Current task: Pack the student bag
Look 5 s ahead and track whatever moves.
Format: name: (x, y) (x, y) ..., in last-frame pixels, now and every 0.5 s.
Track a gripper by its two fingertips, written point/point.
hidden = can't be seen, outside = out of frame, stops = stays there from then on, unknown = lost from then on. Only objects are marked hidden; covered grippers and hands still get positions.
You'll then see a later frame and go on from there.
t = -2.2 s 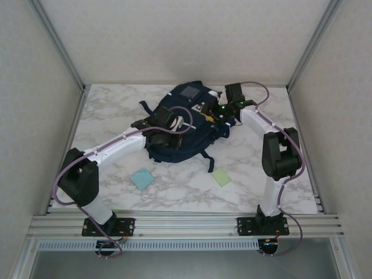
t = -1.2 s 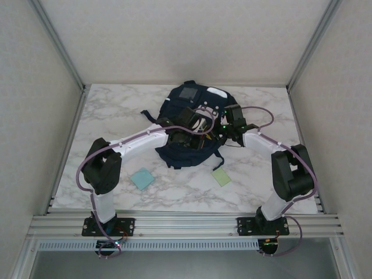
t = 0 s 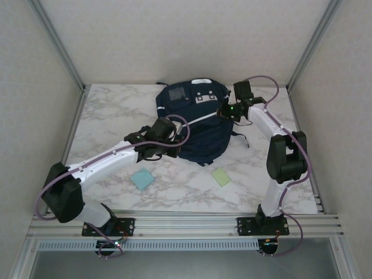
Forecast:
left gripper: (177, 155)/(180, 149) (186, 145)/(188, 139) (184, 146)/(187, 142) (184, 145)/(187, 141) (186, 143)/(188, 136) (185, 140)/(187, 133) (180, 136)/(183, 130) (174, 132)/(178, 128) (170, 129)/(172, 122) (176, 120)/(176, 111) (182, 115)/(181, 107)
right gripper: (217, 113)/(220, 117) (221, 109)/(231, 119) (212, 115)/(221, 127) (201, 123)/(209, 137) (198, 127)/(206, 142) (195, 130)/(203, 146) (192, 129)/(199, 141) (189, 128)/(195, 137) (195, 136)/(197, 145) (206, 163)/(223, 166) (208, 178)/(229, 176)

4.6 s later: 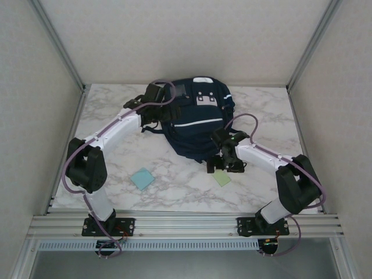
navy blue backpack: (196, 118) (196, 118) (196, 118) (196, 118) (196, 118) (196, 118) (192, 116) (188, 114) (189, 118) (191, 120) (191, 120)
green sticky note pad: (221, 177) (221, 177) (231, 167) (241, 158) (244, 153) (236, 151) (223, 140) (210, 130) (210, 130) (211, 133) (208, 132)
left gripper: (179, 117)/(178, 109) (183, 115)/(181, 106) (189, 128)/(192, 120) (196, 142)/(203, 134) (195, 141)/(199, 137) (198, 129)/(201, 125) (196, 124)/(200, 120) (194, 118)/(198, 114) stops
right gripper: (209, 171)/(231, 171) (208, 180)/(228, 177) (221, 167)/(235, 168) (234, 155)/(242, 159) (238, 149)/(244, 153) (233, 145)/(238, 151) (220, 135)/(225, 140) (208, 124)/(212, 130) (208, 124)/(213, 130) stops

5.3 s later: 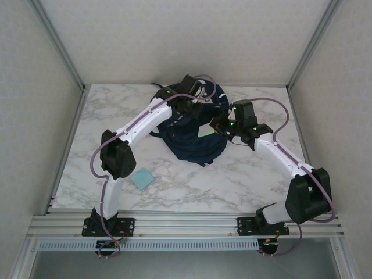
green sticky note pad: (206, 130) (201, 122) (198, 120) (198, 120) hidden hidden hidden hidden hidden hidden hidden
blue sticky note pad: (142, 180) (142, 180) (142, 180) (142, 180) (142, 180) (142, 180) (142, 180) (143, 180) (143, 180) (161, 163) (211, 135)
blue sticky note pad: (142, 178) (142, 178) (142, 178) (142, 178) (142, 178) (142, 178) (142, 178) (143, 179) (143, 179) (161, 163) (211, 135)
left gripper: (195, 117)/(199, 113) (195, 117)/(198, 113) (194, 116)/(197, 112) (194, 116)/(197, 111) (183, 121)/(185, 111) (140, 122)/(135, 110) (123, 122)/(115, 112) (122, 121)/(113, 111) (122, 120)/(114, 111) (133, 121)/(125, 110) (176, 127)/(177, 116)
right gripper: (210, 125)/(214, 130) (204, 119)/(208, 125) (202, 117)/(206, 125) (204, 121)/(212, 133) (187, 139)/(189, 149) (150, 163)/(156, 173) (129, 178)/(138, 187) (128, 182)/(137, 191) (130, 183)/(139, 191) (147, 164)/(153, 173) (199, 127)/(201, 135)

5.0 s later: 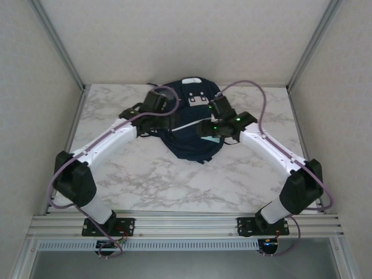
blue sticky note pad: (211, 135) (240, 139) (235, 140) (225, 138) (206, 135) (194, 128) (189, 124) stops
blue sticky note pad: (211, 135) (241, 141) (233, 153) (231, 156) stops
left gripper: (176, 127)/(177, 116) (197, 144)/(203, 136) (195, 141)/(199, 137) (196, 129)/(199, 125) (193, 121)/(196, 116) (191, 119)/(194, 115) stops
right gripper: (199, 127)/(201, 135) (231, 133)/(235, 138) (227, 134)/(232, 139) (218, 130)/(226, 138) (204, 126)/(214, 141) (197, 120)/(205, 138) (195, 119)/(203, 134) (197, 120)/(213, 135) (220, 153)/(239, 163) (216, 155)/(238, 167) (218, 155)/(237, 166)

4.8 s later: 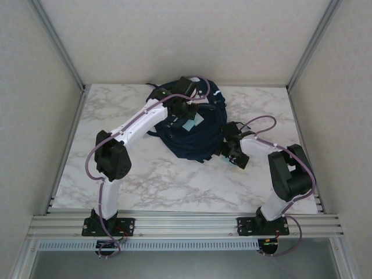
blue sticky note pad: (231, 156) (232, 156) hidden hidden (196, 124) hidden hidden hidden hidden hidden hidden
left gripper: (189, 118)/(193, 114) (189, 118)/(193, 114) (191, 117)/(194, 113) (190, 117)/(194, 113) (190, 116)/(194, 112) (182, 114)/(185, 109) (169, 111)/(169, 103) (163, 111)/(163, 103) (163, 120)/(165, 114) (163, 127)/(164, 122) (166, 128)/(167, 123)
right gripper: (216, 155)/(238, 167) (221, 156)/(235, 164) (220, 139)/(226, 145) (210, 131)/(216, 138) (200, 124)/(205, 131) (198, 125)/(203, 132) (201, 132)/(207, 139) (203, 138)/(209, 144) (205, 137)/(211, 142) (210, 126)/(215, 132) (216, 118)/(219, 124)

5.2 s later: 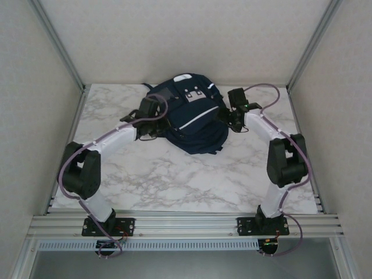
left gripper: (168, 128)/(169, 123) (173, 130)/(174, 124) (178, 131)/(179, 125) (185, 136)/(185, 130) (188, 144)/(189, 138) (185, 147)/(187, 143) (193, 148)/(195, 144) (195, 137)/(196, 130) (184, 127)/(185, 120) (174, 125)/(176, 120) (166, 124)/(169, 119)
right gripper: (218, 115)/(221, 120) (214, 117)/(217, 122) (210, 118)/(214, 123) (208, 119)/(212, 124) (209, 119)/(212, 123) (209, 119)/(213, 124) (210, 121)/(214, 125) (208, 125)/(212, 130) (196, 126)/(201, 130) (180, 125)/(185, 125) (167, 124)/(171, 120)

